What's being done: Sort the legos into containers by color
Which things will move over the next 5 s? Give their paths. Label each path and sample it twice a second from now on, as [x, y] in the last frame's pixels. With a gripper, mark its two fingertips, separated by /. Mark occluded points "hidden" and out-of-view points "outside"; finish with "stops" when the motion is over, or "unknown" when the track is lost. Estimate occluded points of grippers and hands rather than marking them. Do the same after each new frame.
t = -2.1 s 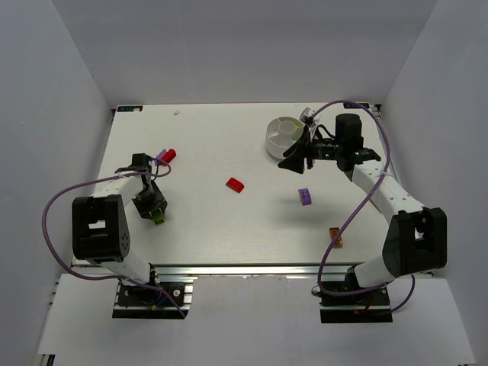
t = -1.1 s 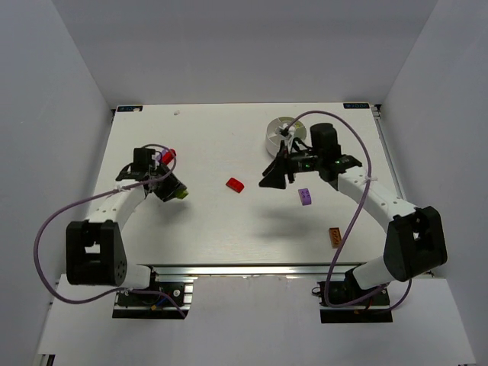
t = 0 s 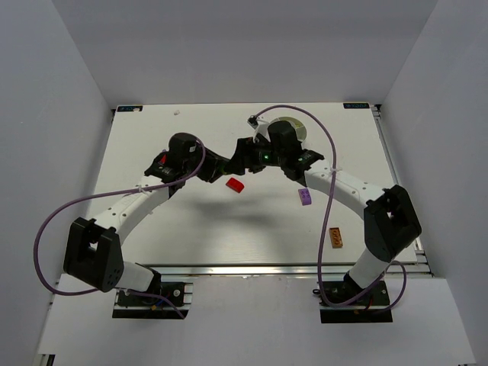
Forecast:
lime green lego brick: [227, 168] [229, 167] [235, 174] [261, 156] [300, 117] [300, 117] [296, 119] [292, 122] stops
dark green lego brick: [223, 167] [225, 167] [221, 168] [216, 171] [214, 175] [212, 177] [214, 175] [217, 172] [241, 179] stops
robot's left gripper: [227, 170]/[231, 161] [228, 168]/[232, 159] [226, 173]/[230, 165] [219, 172]/[222, 165] [214, 178]/[219, 171] [214, 180]/[218, 173] [214, 181]/[218, 174] [218, 176]/[222, 170] [245, 177]/[251, 176] [241, 182]/[248, 188] [238, 180]/[245, 186]
robot's right gripper: [224, 169]/[237, 165] [225, 169]/[231, 167] [232, 181]/[237, 178] [269, 151]/[275, 148] [299, 116]/[306, 116] [297, 119]/[304, 119] [294, 121]/[301, 121] [292, 118]/[304, 118] [289, 129]/[294, 122] [252, 176]/[257, 173] [247, 176]/[252, 177]

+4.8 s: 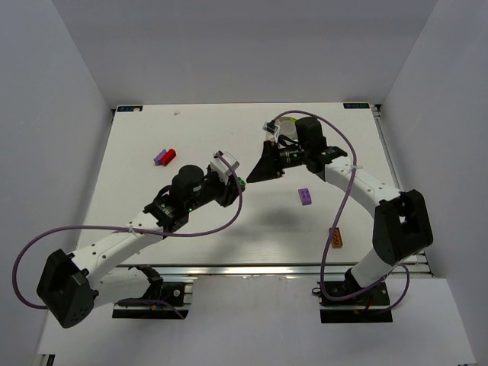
dark green lego brick: [240, 183] [249, 178] [252, 166] [250, 163] [247, 214] [225, 262] [213, 287] [213, 287] [213, 287] hidden hidden
robot's left gripper: [238, 180]/[245, 187] [246, 173]/[253, 180] [252, 164]/[259, 172] [253, 161]/[260, 168] [245, 152]/[261, 168] [233, 161]/[235, 162] [201, 176]/[210, 173] [192, 180]/[203, 173] [182, 184]/[193, 177] [180, 188]/[191, 181] [181, 188]/[188, 183]
robot's right gripper: [246, 179]/[250, 180] [265, 156]/[269, 159] [254, 167]/[256, 171] [249, 163]/[249, 166] [261, 155]/[261, 155] [265, 151]/[268, 151] [264, 205]/[262, 187] [251, 272]/[239, 252] [226, 287]/[217, 266] [216, 295]/[209, 280] [215, 274]/[213, 267]

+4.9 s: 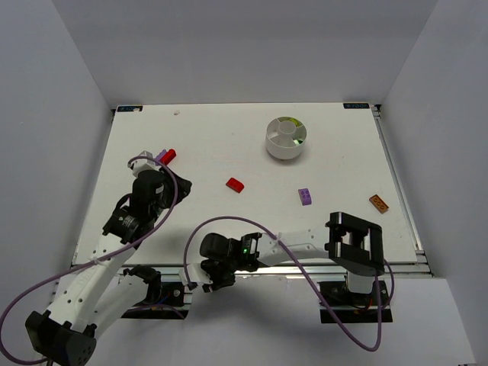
dark green lego brick: hidden [291, 129] [297, 132] [300, 137] stops
red lego brick: [235, 185] [235, 185] [235, 185] [235, 185] [235, 185] [235, 185] [235, 185] [235, 184] [237, 181] [256, 137] [272, 113]
robot's left gripper: [180, 188]/[189, 182] [186, 188]/[194, 183] [192, 189]/[204, 180] [195, 189]/[207, 181] [202, 188]/[212, 182] [211, 189]/[225, 179] [221, 192]/[237, 179] [225, 190]/[239, 179] [227, 189]/[234, 185] [255, 133]/[262, 131] [271, 109]/[277, 110]
robot's right gripper: [213, 287]/[211, 281] [252, 175]/[255, 170] [304, 128]/[309, 128] [299, 135]/[304, 136] [296, 132]/[307, 134] [304, 134]/[306, 132] [296, 154]/[302, 150] [298, 158]/[304, 153] [301, 160]/[307, 155] [307, 156]/[314, 151] [310, 153]/[317, 147]

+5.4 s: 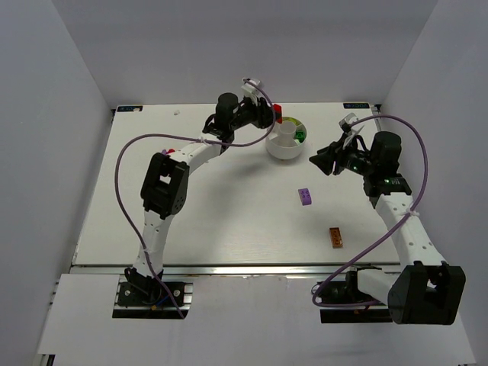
red lego brick: [277, 114] [272, 120] [273, 125] [272, 129] [273, 134] stops
robot's left gripper: [274, 110]/[280, 114] [270, 115]/[275, 119] [271, 121]/[276, 125] [270, 124]/[276, 130] [267, 112]/[275, 118] [184, 117]/[185, 116] [157, 160]/[169, 147] [155, 179]/[168, 165] [152, 175]/[164, 160] [152, 155]/[164, 139] [151, 166]/[165, 150]
robot's right gripper: [310, 157]/[317, 151] [312, 156]/[320, 150] [312, 156]/[320, 150] [312, 156]/[320, 149] [308, 167]/[323, 153] [307, 177]/[320, 163] [306, 176]/[320, 164] [313, 176]/[330, 167] [312, 178]/[328, 171] stops

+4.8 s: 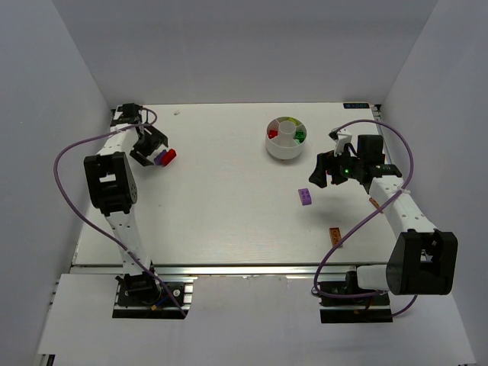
joined red and purple lego bricks: [165, 157] [169, 156] [169, 157] [169, 161] [169, 162] [169, 162] [169, 162] [169, 162] [172, 162] [216, 162] [240, 169]
robot's left gripper: [152, 163]/[166, 148] [153, 165]/[167, 150] [154, 165]/[167, 151] [159, 162]/[166, 155] [157, 171]/[172, 155] [164, 160]/[183, 152] [159, 160]/[178, 155] [158, 161]/[175, 157] [164, 165]/[174, 162] [211, 163]/[220, 162] [240, 171]/[248, 175]
robot's right gripper: [310, 179]/[327, 172] [310, 178]/[326, 172] [310, 177]/[326, 170] [309, 176]/[326, 170] [308, 177]/[325, 170] [307, 177]/[323, 170] [307, 177]/[323, 170] [307, 177]/[323, 170] [307, 177]/[322, 170] [272, 174]/[282, 172] [249, 160]/[260, 165]

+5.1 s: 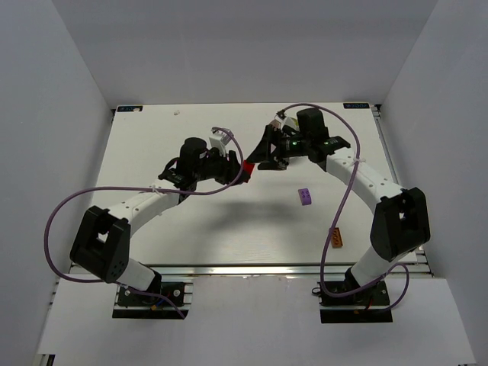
joined red and purple lego bricks: [246, 171] [246, 172] [246, 171] [246, 171] [247, 170] [252, 167] [262, 165] [265, 167] [263, 168] stops
robot's left gripper: [242, 172]/[250, 176] [243, 172]/[252, 176] [244, 171]/[252, 175] [243, 172]/[251, 175] [243, 171]/[251, 174] [236, 163]/[253, 169] [232, 154]/[246, 155] [251, 159]/[254, 162] [257, 162]/[257, 166] [259, 166]/[259, 169] [260, 166]/[261, 169]
robot's right gripper: [246, 161]/[257, 167] [244, 163]/[257, 168] [246, 164]/[257, 168] [244, 165]/[254, 169] [243, 165]/[249, 167] [251, 158]/[257, 160] [266, 159]/[269, 158] [269, 163]/[268, 158] [265, 165]/[262, 160] stops

